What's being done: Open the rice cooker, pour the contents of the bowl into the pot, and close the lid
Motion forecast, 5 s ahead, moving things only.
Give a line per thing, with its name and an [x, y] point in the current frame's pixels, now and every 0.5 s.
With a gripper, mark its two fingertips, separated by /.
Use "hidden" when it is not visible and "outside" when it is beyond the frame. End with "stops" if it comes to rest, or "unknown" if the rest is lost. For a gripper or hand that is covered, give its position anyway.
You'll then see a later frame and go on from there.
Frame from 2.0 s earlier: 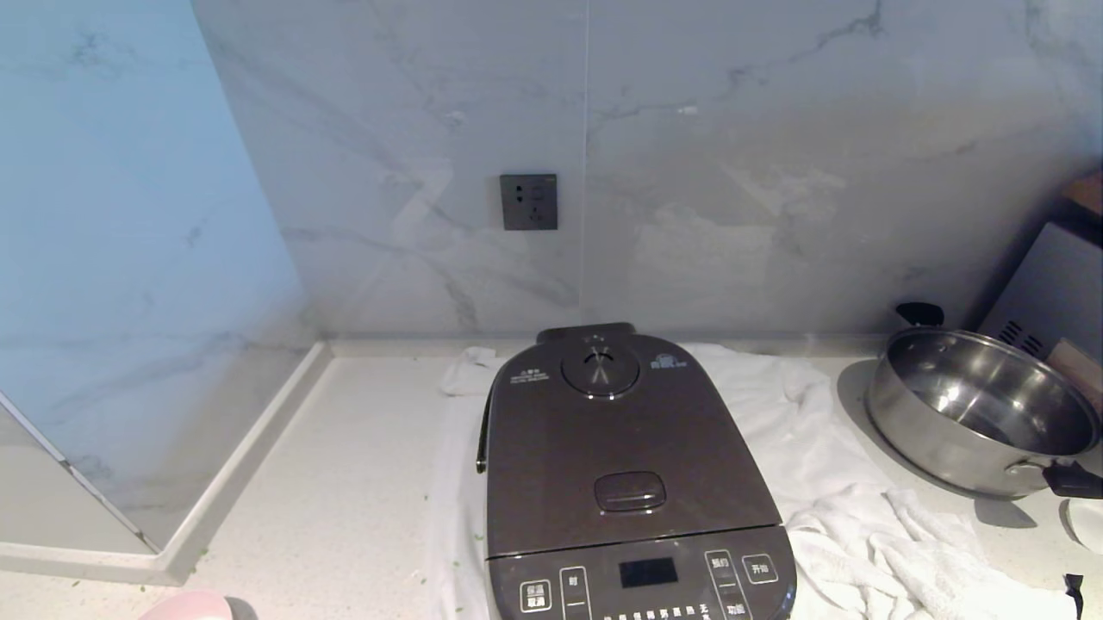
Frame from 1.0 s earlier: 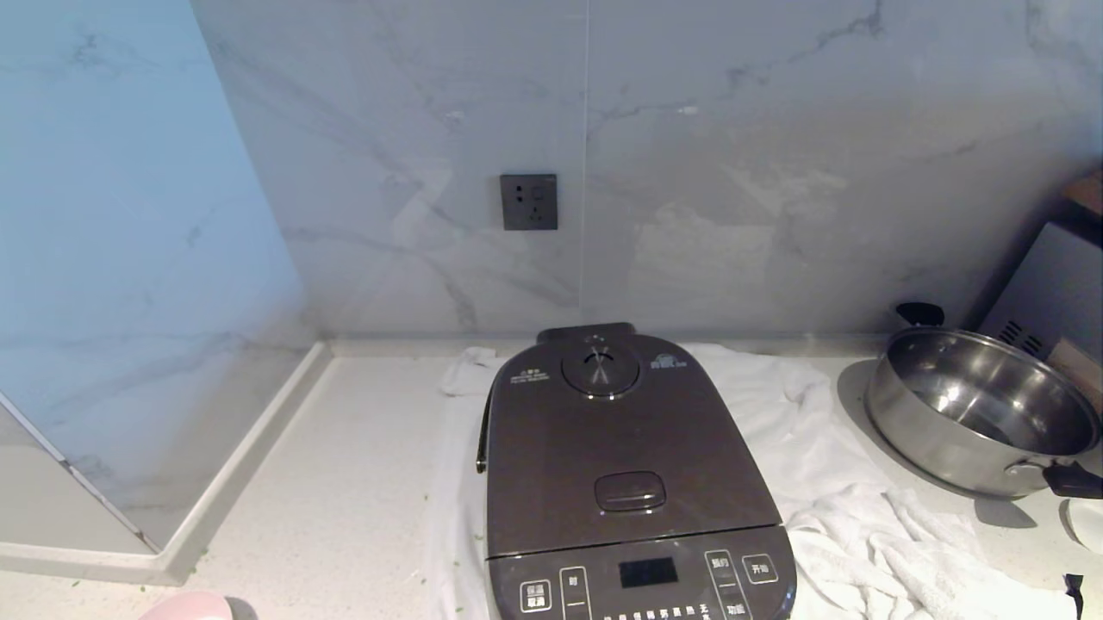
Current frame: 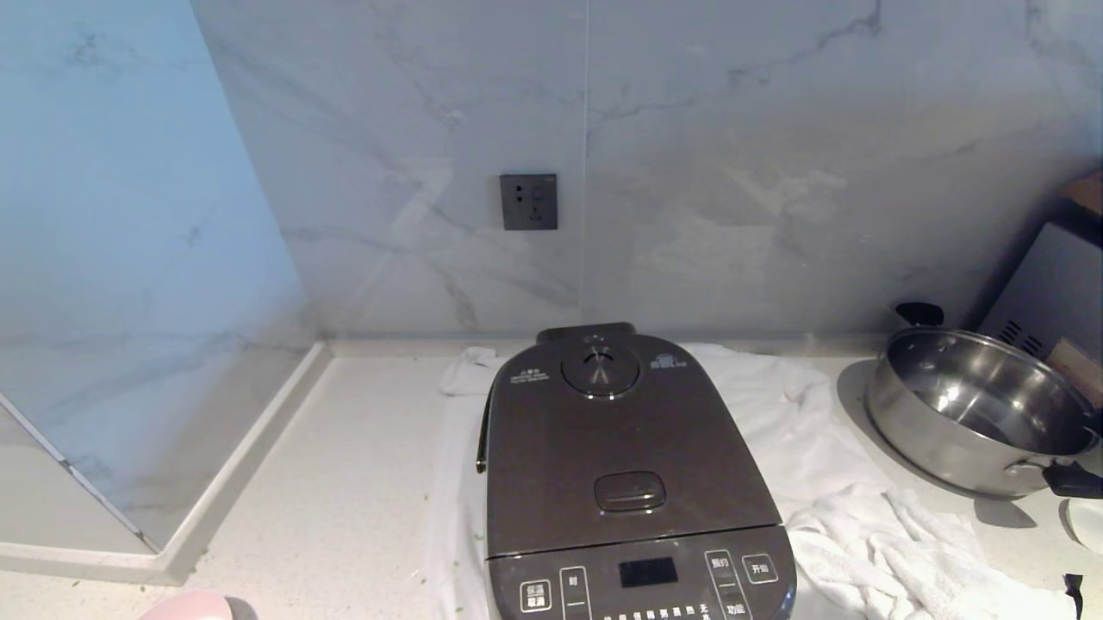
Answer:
robot's right gripper: [1088, 420]/[1089, 419] [818, 449]/[819, 448] [715, 492]/[716, 491] [664, 508]/[665, 507] [647, 503]/[649, 502] [638, 507]/[640, 506] [646, 506]/[648, 505] [650, 515]/[651, 515] [646, 500]/[647, 499] stops

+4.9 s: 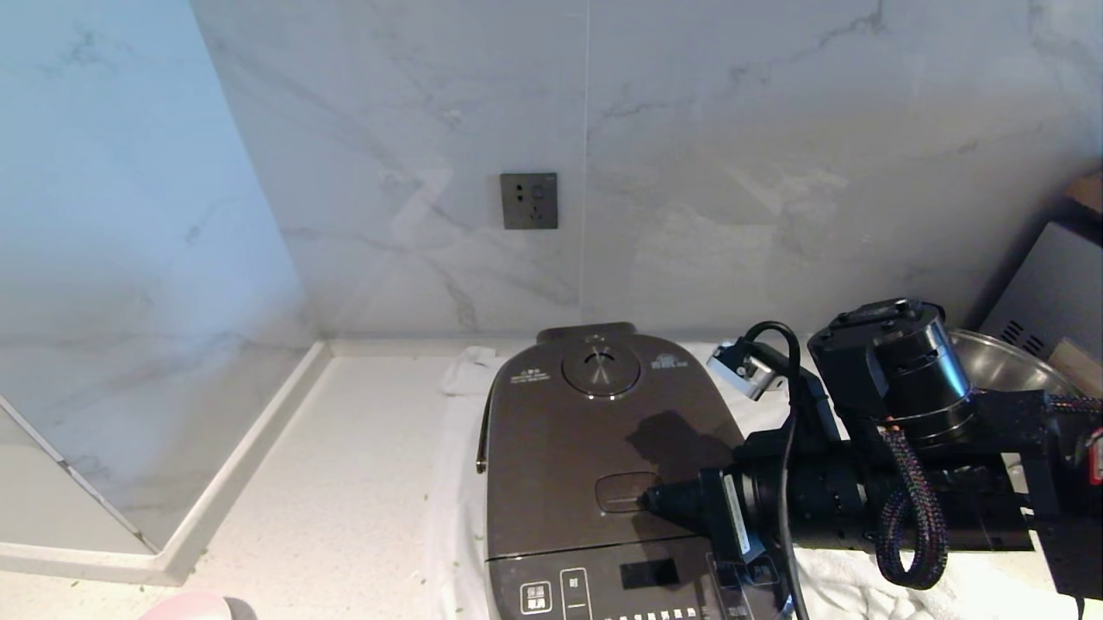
robot's right gripper: [646, 501]/[648, 501] [649, 517]/[650, 516] [654, 488]/[656, 488] [652, 494]/[653, 494] [652, 507]/[653, 507] [655, 511]/[656, 511] [652, 500]/[653, 499] [654, 477]/[655, 476] [642, 489]/[644, 488] stops

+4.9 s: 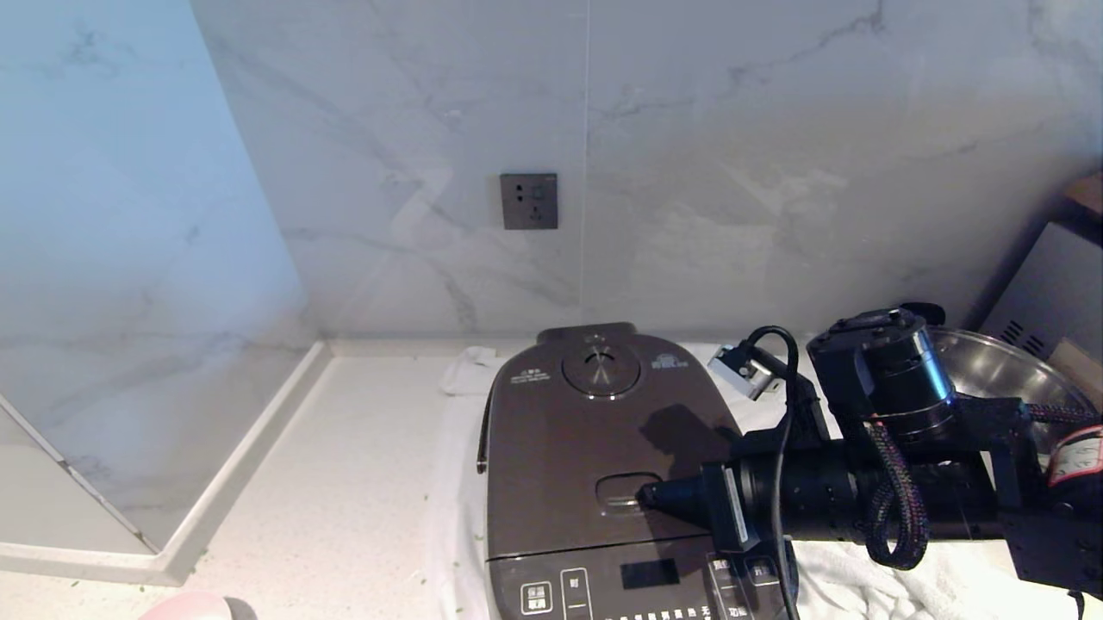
brown rice cooker lid: [622, 446] [617, 419] [617, 296] [608, 266] [605, 259] stops
robot's right gripper: [645, 503]/[646, 502] [661, 458]/[662, 458] [692, 397]/[693, 397] [754, 336]/[755, 336] [936, 342]/[938, 342] outside outside outside outside outside outside

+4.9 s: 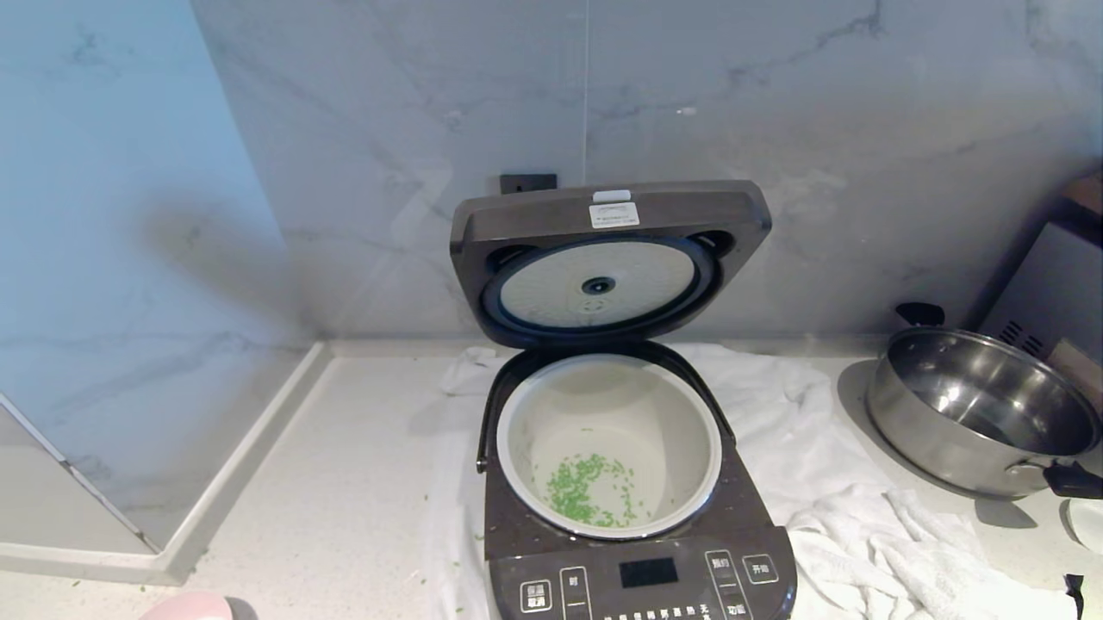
brown rice cooker lid: [605, 258] [597, 239] [589, 220] [582, 210] [629, 210] [829, 222] [1053, 260] [1070, 286] [1083, 308] [1084, 318] [1086, 329]

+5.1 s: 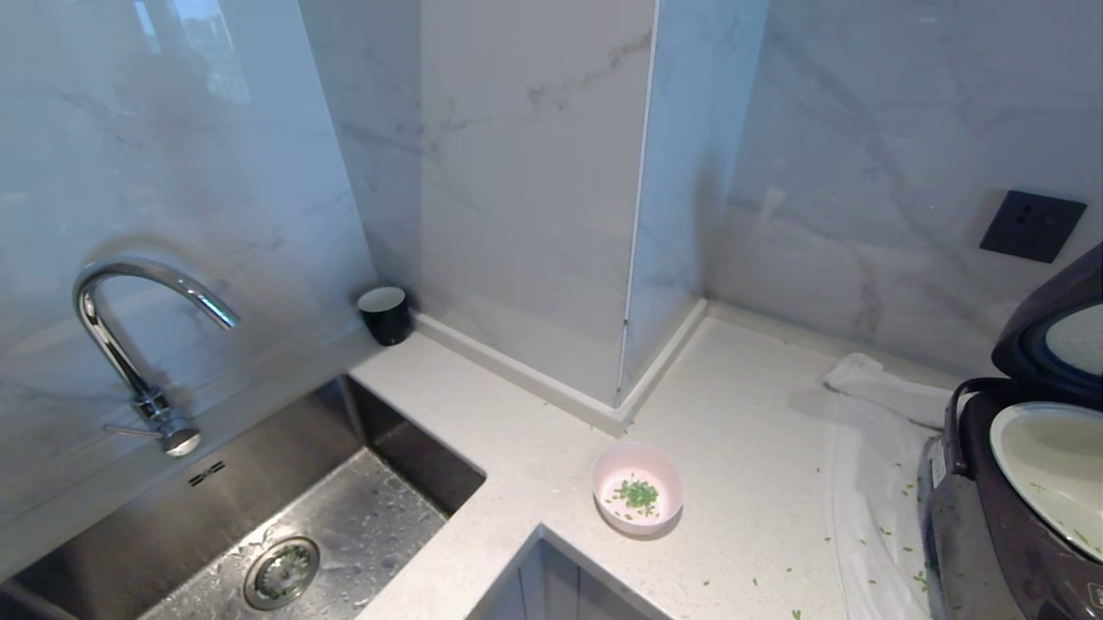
robot's left gripper: outside [51, 526]/[55, 525] [131, 494]/[134, 492] [95, 474]/[142, 444] [92, 481]/[165, 430] [85, 478]/[162, 421] [76, 478]/[155, 418] [87, 461]/[131, 427] [107, 442]/[110, 440] stops

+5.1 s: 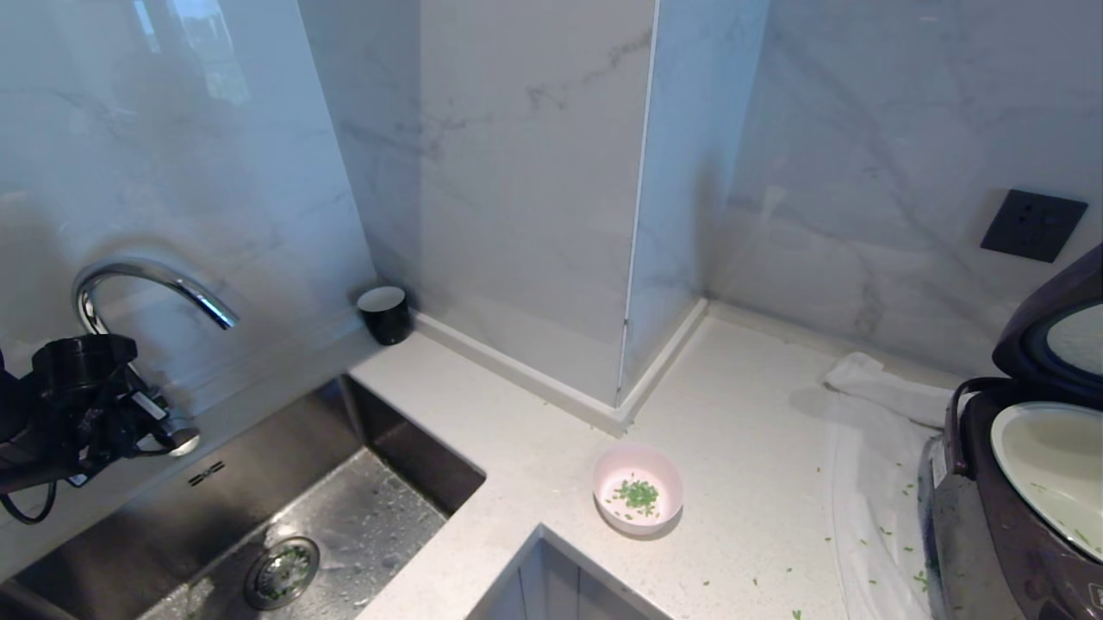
robot's left gripper: [107, 442]/[110, 440] [108, 442]/[110, 440] [110, 445]/[113, 443] [109, 444]/[112, 442] [89, 465]/[131, 433] [86, 468]/[150, 419] [110, 452]/[131, 435] [118, 446]/[123, 442] stops

